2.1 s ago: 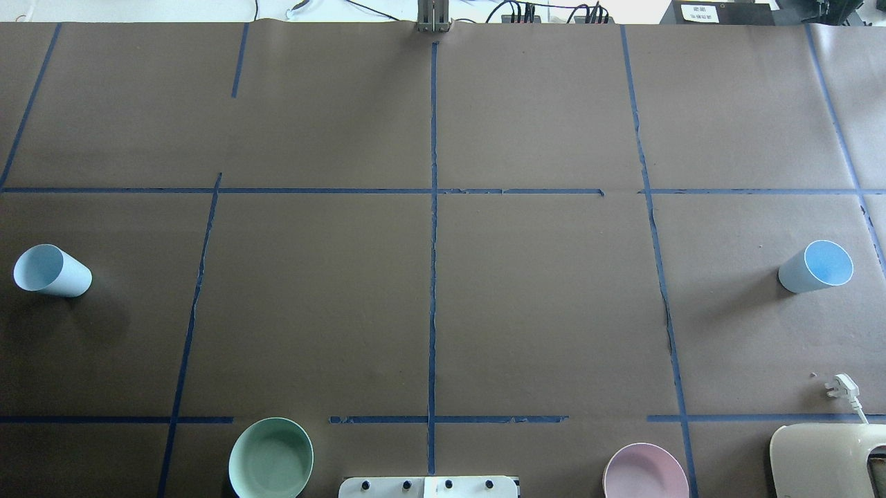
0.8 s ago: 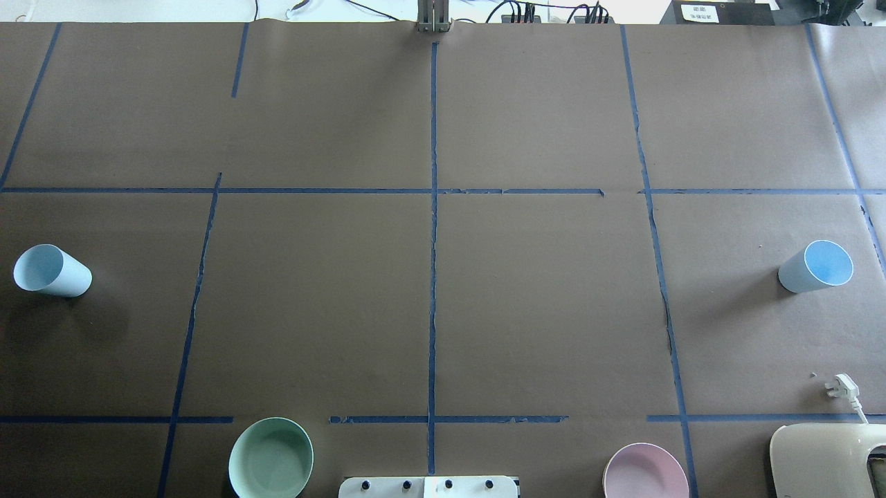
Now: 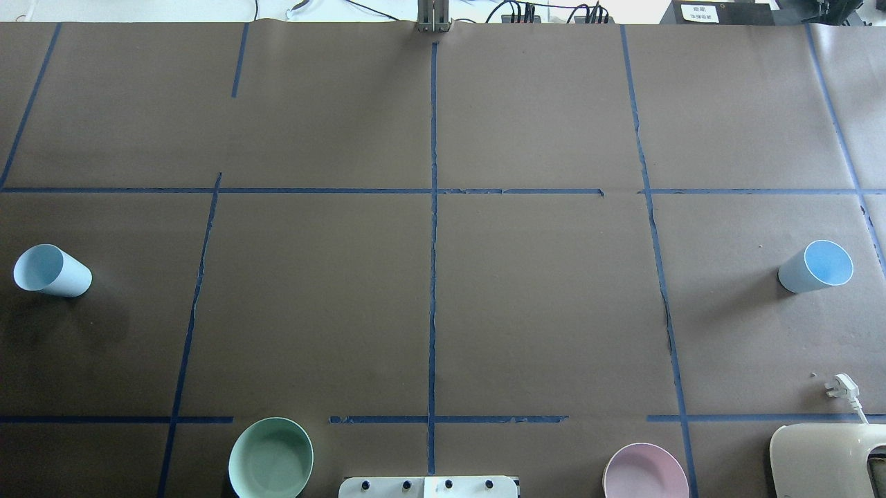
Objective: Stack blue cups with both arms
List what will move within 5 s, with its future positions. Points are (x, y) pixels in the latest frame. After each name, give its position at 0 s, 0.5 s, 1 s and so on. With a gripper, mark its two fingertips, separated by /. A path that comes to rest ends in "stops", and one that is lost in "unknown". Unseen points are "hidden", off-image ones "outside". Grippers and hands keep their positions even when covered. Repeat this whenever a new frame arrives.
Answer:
pale blue cup: (53, 271) (53, 271) (53, 271) (53, 271) (137, 257) (271, 236) (372, 235) (409, 234) (431, 233) stops
robot's left gripper: outside outside/(4, 270) outside/(20, 277) (2, 277)/(38, 278) (43, 266)/(45, 266) (220, 236)/(222, 235) (369, 241)/(371, 240) (403, 232)/(404, 232) (410, 238)/(411, 237) (408, 232)/(430, 228) (378, 188)/(430, 173)
robot's right gripper: outside outside outside outside outside outside (876, 220)/outside (873, 220)/outside (872, 221)/outside (859, 226)/outside (847, 245)/outside

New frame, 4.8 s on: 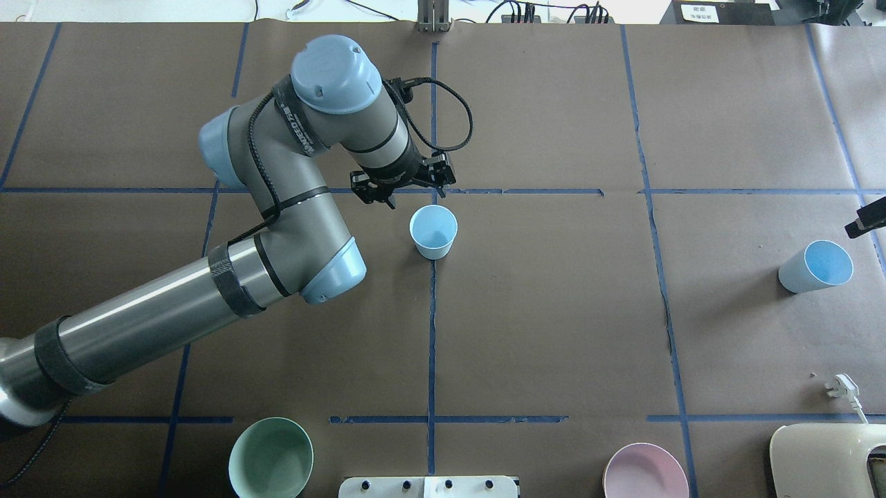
blue cup: (815, 267) (815, 267) (815, 267) (799, 260) (718, 217) (579, 189) (463, 197) (433, 209) (431, 217) (431, 221) (432, 225)
robot's left gripper: (394, 204)/(438, 194) (370, 184)/(423, 169) (364, 179)/(417, 163) (338, 158)/(392, 141) (268, 142)/(321, 123) (195, 177)/(249, 167) (172, 191)/(226, 182) (176, 190)/(230, 182) stops
robot's right gripper: (849, 233)/outside (838, 256)/outside (827, 268)/(872, 264) (816, 269)/(826, 268) (754, 222)/(756, 222) (591, 190)/(593, 191) (471, 203)/(473, 203) (456, 216)/(458, 217) (454, 222)/(456, 222) stops

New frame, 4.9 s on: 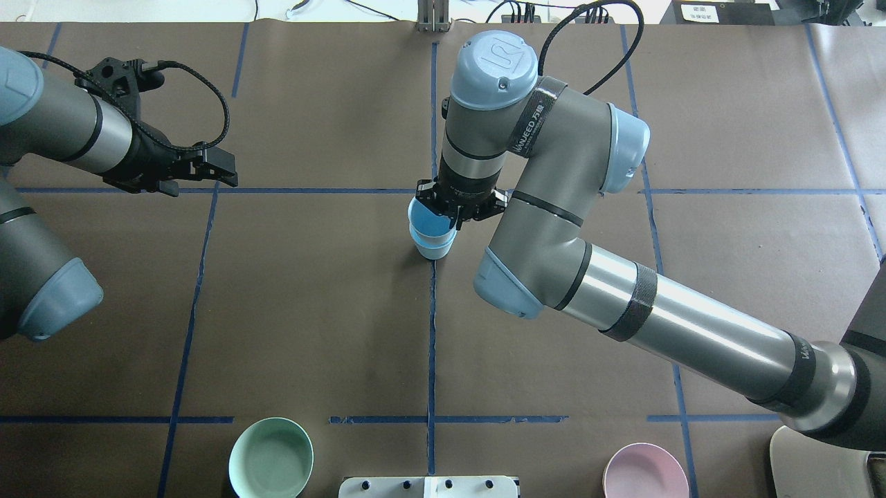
robot's left gripper: (179, 190)/(233, 181) (180, 189)/(234, 180) (157, 189)/(212, 185) (9, 162)/(64, 173) outside outside outside outside outside outside outside
robot's right gripper: (454, 224)/(456, 224) (442, 216)/(474, 220) (534, 189)/(590, 197) (705, 173)/(762, 172) (861, 187)/outside outside outside outside outside outside outside

